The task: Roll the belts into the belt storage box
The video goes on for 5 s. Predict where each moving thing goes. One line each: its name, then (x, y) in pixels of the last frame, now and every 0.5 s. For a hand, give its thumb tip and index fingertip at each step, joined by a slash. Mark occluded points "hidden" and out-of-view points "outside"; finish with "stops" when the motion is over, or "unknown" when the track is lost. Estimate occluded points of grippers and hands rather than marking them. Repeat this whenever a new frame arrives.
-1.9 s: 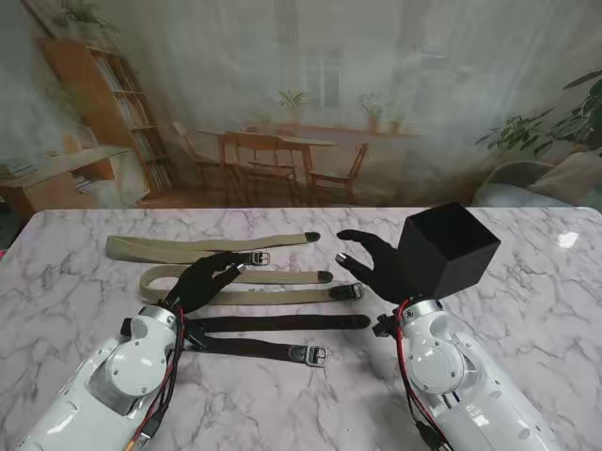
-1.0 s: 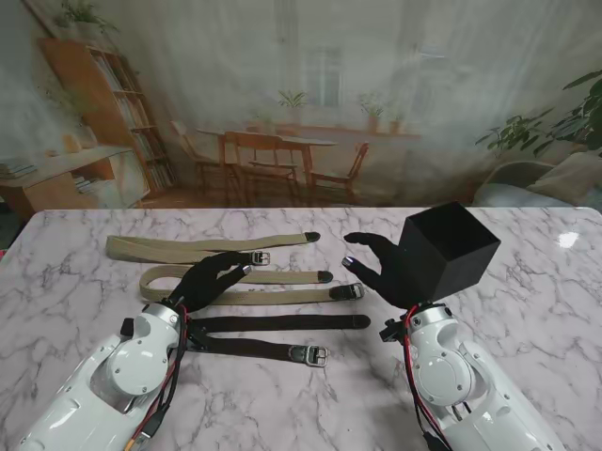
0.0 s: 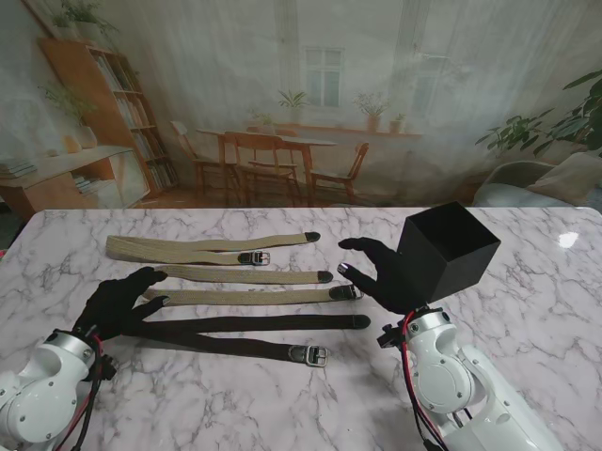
dark brown belt: (240, 335) (240, 335) (240, 335) (237, 335) (234, 336) (234, 336) (239, 335) (255, 333) (276, 331) (283, 330) (290, 329)
left robot hand: (167, 300)/(167, 274) (164, 329)/(161, 293) (158, 335)/(157, 305) (147, 342)/(146, 318) (141, 349)/(142, 324) (140, 350)/(143, 325) (152, 343)/(156, 320) (181, 333)/(187, 312) (217, 323)/(223, 304) (230, 318)/(236, 299) (242, 313)/(248, 293)
right robot hand: (340, 268)/(339, 244) (343, 267)/(342, 244) (342, 267)/(342, 245) (340, 268)/(340, 245) (340, 268)/(340, 246) (339, 270)/(339, 248) (332, 291)/(331, 263) (313, 322)/(309, 283) (289, 339)/(284, 294) (283, 337)/(281, 302) (277, 336)/(277, 309)

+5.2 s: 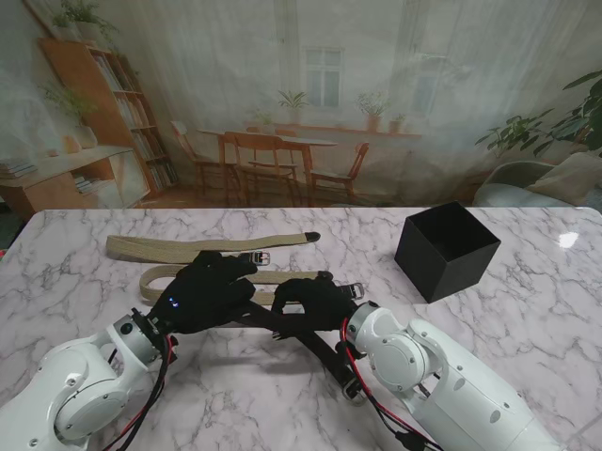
dark brown belt: (293, 329) (295, 339) (297, 351) (298, 357) (297, 360) (297, 360) (294, 358) (281, 356) (273, 354) (267, 349) (257, 340)
left robot hand: (246, 311)/(252, 291) (237, 321)/(243, 302) (228, 331)/(233, 314) (225, 352)/(235, 326) (226, 380)/(245, 337) (216, 383)/(242, 344) (203, 368)/(218, 353) (184, 355)/(189, 344) (175, 354)/(179, 342) (168, 353)/(173, 339) (156, 351)/(160, 335)
right robot hand: (275, 335)/(276, 312) (295, 338)/(294, 321) (316, 342)/(314, 330) (325, 344)/(322, 335) (326, 345)/(324, 336) (325, 345)/(324, 337) (323, 353)/(321, 343) (325, 369)/(327, 346) (336, 376)/(335, 351) (348, 368)/(341, 352) (355, 356)/(349, 343)

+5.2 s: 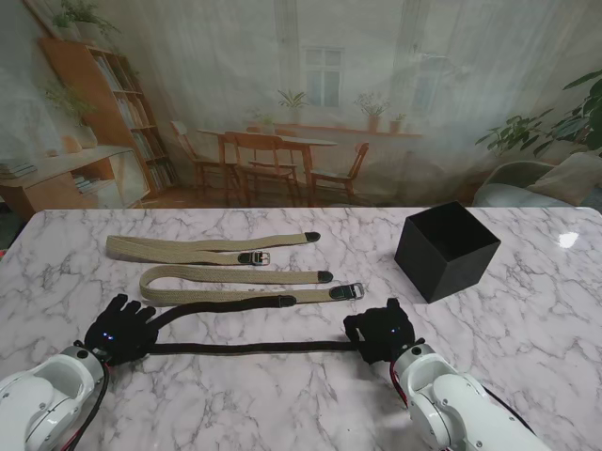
left robot hand: (150, 350)/(155, 333) (150, 355)/(156, 333) (157, 342)/(164, 312) (176, 323)/(185, 289) (194, 311)/(203, 278) (198, 310)/(207, 277) (198, 311)/(208, 277) (198, 312)/(207, 278) stops
right robot hand: (358, 350)/(353, 339) (359, 349)/(359, 333) (382, 330)/(375, 314) (413, 332)/(386, 306) (422, 348)/(386, 319) (417, 354)/(387, 333) (412, 353)/(388, 340) (411, 350)/(384, 335) (409, 348)/(379, 331) (408, 353)/(373, 345) (402, 362)/(381, 350)

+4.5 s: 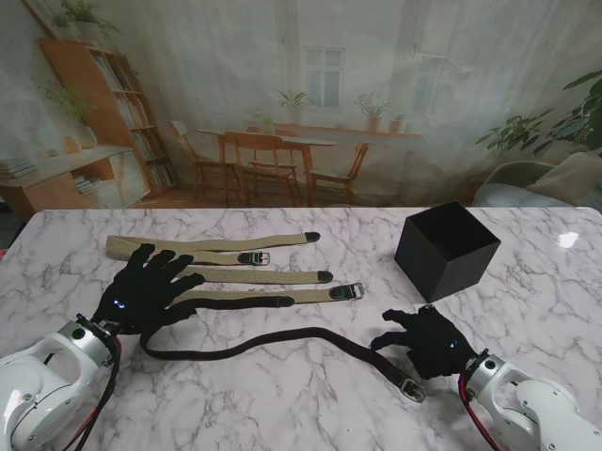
left robot hand: (196, 312)/(203, 279) (198, 314)/(205, 282) (201, 317)/(206, 286) (204, 327)/(208, 298) (212, 338)/(217, 312) (216, 369)/(220, 337) (201, 368)/(208, 347) stops
right robot hand: (408, 353)/(373, 346) (401, 362)/(382, 351) (395, 368)/(388, 353) (392, 362)/(388, 349) (391, 362)/(387, 349) (390, 360)/(388, 347) (388, 355)/(389, 343) (384, 352)/(384, 333) (379, 350)/(378, 321) (369, 355)/(370, 320) (361, 358)/(364, 324)

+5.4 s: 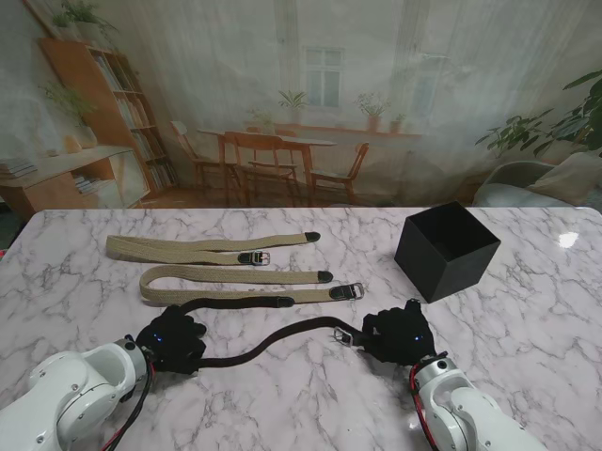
dark brown belt: (267, 330) (268, 328) (270, 327) (274, 328) (277, 332) (277, 333) stops
left robot hand: (196, 372)/(202, 351) (194, 368)/(200, 349) (193, 363)/(198, 346) (203, 350)/(203, 334) (222, 317)/(225, 299) (243, 307)/(249, 283) (245, 310)/(248, 287) (245, 311)/(249, 288) (246, 313)/(250, 290) stops
right robot hand: (364, 348)/(366, 331) (363, 344)/(358, 330) (362, 340)/(349, 329) (356, 367)/(360, 340) (366, 378)/(360, 345) (376, 373)/(359, 348) (377, 368)/(362, 349) (368, 369)/(362, 350) (361, 365)/(358, 343) (352, 356)/(345, 335) (344, 351)/(340, 341)

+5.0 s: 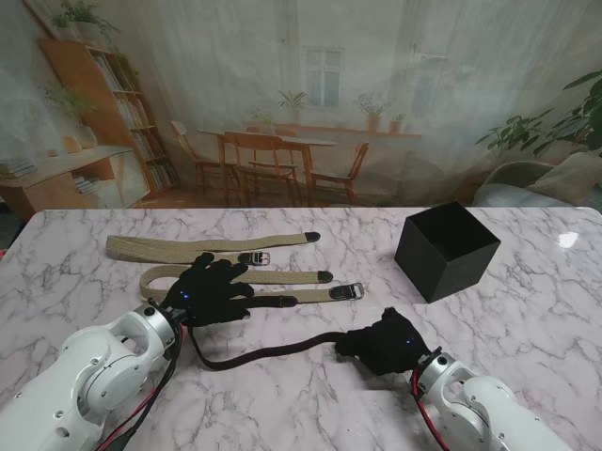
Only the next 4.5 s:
dark brown belt: (277, 337) (282, 337) (286, 338) (287, 337) (287, 339) (288, 339) (289, 338) (291, 338) (297, 339) (301, 340)
right robot hand: (344, 351)/(340, 341) (361, 365)/(346, 345) (371, 371)/(353, 350) (370, 366)/(356, 349) (365, 364)/(353, 346) (353, 358)/(342, 337) (345, 356)/(336, 336) (345, 363)/(339, 346) (352, 385)/(343, 355) (362, 382)/(346, 355)

